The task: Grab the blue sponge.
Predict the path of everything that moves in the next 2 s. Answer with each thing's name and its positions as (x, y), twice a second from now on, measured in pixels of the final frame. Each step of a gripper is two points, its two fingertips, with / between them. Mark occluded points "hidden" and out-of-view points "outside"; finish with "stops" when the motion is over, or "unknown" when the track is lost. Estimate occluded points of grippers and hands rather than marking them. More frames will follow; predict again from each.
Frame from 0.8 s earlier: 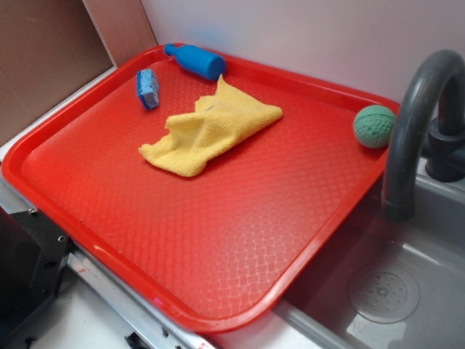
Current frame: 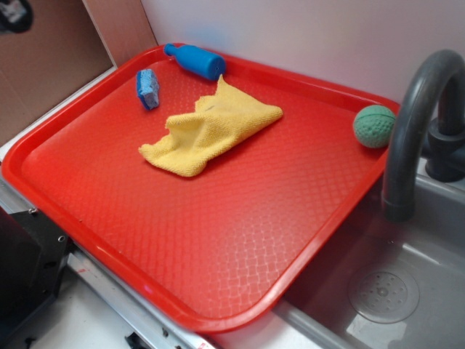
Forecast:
robot's right gripper: outside/(27, 20) (37, 43)/(89, 19) (97, 77)/(143, 57) (128, 105)/(171, 89) (139, 104)/(169, 95)

